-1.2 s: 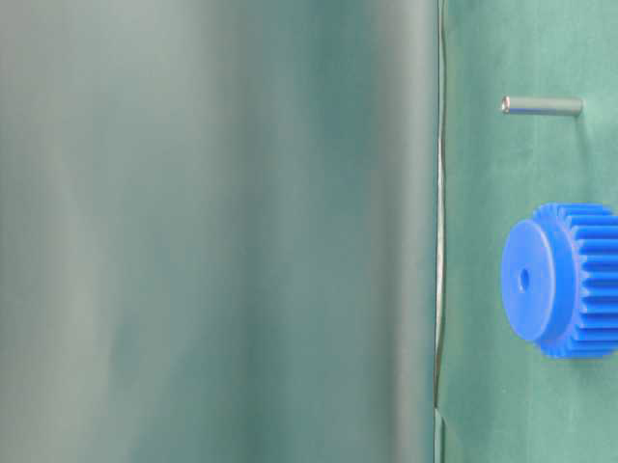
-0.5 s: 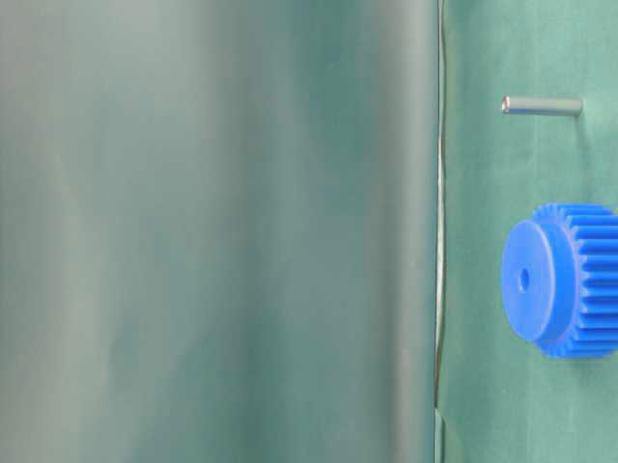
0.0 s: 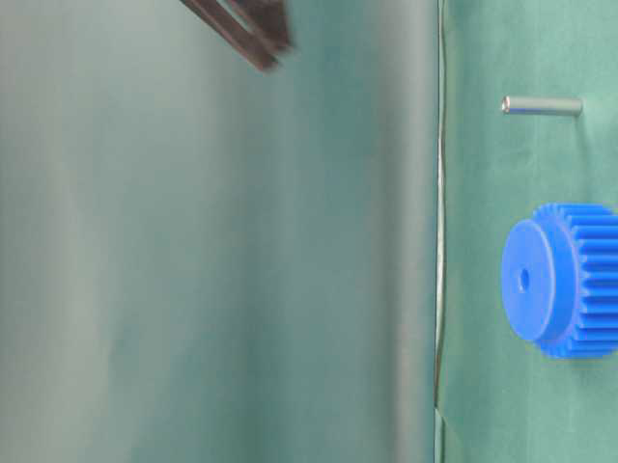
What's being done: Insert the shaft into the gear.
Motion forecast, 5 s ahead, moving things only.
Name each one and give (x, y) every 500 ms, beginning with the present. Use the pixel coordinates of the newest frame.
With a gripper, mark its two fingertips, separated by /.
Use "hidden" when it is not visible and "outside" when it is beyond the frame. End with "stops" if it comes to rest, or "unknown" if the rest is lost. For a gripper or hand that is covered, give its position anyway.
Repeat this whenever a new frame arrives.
silver metal shaft: (542, 106) (542, 106) (542, 106) (541, 107) (516, 141) (474, 199) (431, 257) (452, 277) (501, 276) (516, 277) (514, 278)
black robot gripper: (289, 50)/(271, 68) (468, 107)/(432, 114) (533, 113)/(495, 117) (528, 111)/(506, 114) (498, 145)/(486, 147) (454, 202)/(444, 205) (410, 260)/(402, 262) (427, 281)/(419, 283) (478, 279)/(469, 281) (495, 280)/(487, 282) (493, 282)/(485, 284)

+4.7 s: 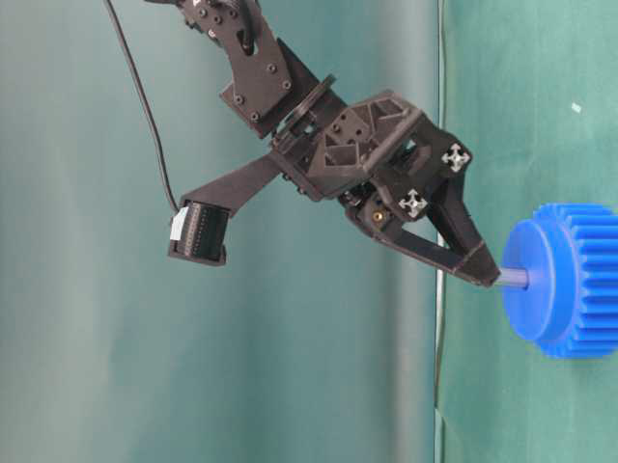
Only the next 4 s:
silver metal shaft: (516, 278) (513, 279) (543, 278) (548, 279) stops
black robot gripper: (494, 281)/(486, 283) (492, 283)/(484, 285) (520, 282)/(512, 284) (520, 288)/(505, 270) (417, 223)/(403, 216) (314, 158)/(300, 162) (244, 68)/(234, 88) (242, 4)/(233, 35) (251, 6)/(240, 38)

